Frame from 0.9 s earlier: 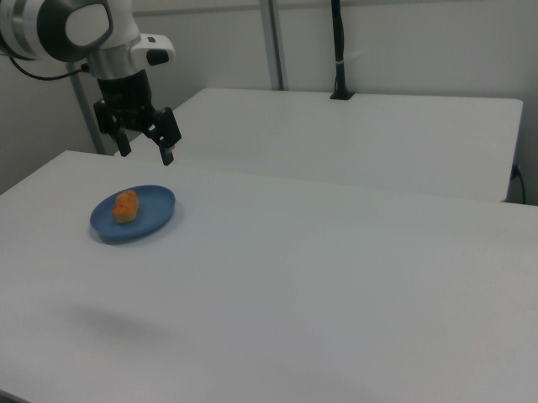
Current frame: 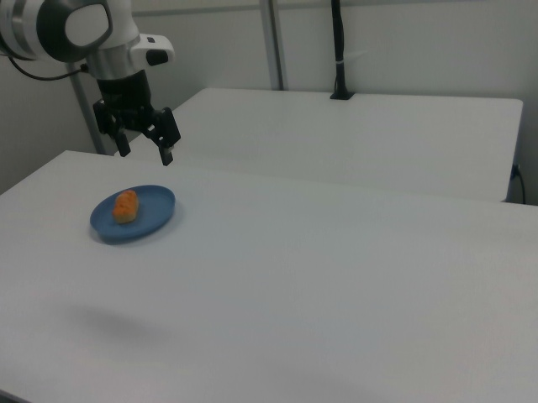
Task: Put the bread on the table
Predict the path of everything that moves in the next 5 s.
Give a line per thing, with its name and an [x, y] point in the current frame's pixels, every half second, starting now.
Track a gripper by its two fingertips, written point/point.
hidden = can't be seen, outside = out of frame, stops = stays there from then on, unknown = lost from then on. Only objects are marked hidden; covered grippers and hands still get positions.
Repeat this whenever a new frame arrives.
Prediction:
golden bread loaf: [126, 207] [126, 207] [126, 207] [126, 207] [126, 207] [126, 207] [126, 207] [126, 207] [127, 206] [128, 206] [135, 181]
gripper: [168, 162]/[129, 155] [152, 168]/[113, 163] [143, 150]/[105, 148] [140, 153]/[104, 152] [139, 177]/[106, 177] [140, 194]/[108, 194] [139, 202]/[108, 203] [142, 205]/[111, 208] [138, 209]/[117, 211] [134, 210]/[121, 211] [136, 190]/[124, 191]

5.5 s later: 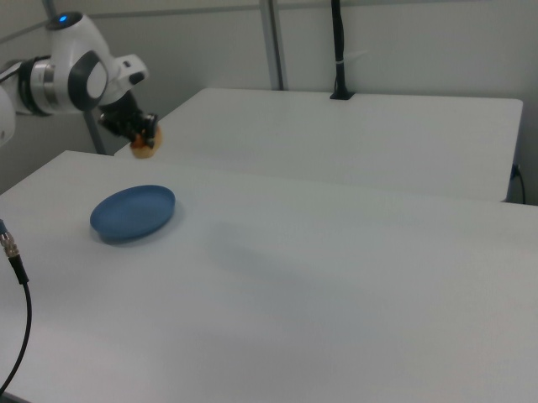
golden bread loaf: [146, 141] [213, 157] [279, 173] [335, 191] [356, 212] [376, 234] [387, 245] stops
gripper: [154, 145]/[141, 144] [217, 143]/[205, 141] [277, 161]/[264, 158] [347, 200]/[333, 197] [377, 230]/[363, 226] [394, 250]/[380, 246] [403, 244]/[370, 236] [384, 187]/[345, 180] [292, 160]/[255, 145] [173, 152]/[141, 135] [143, 158]/[109, 144]

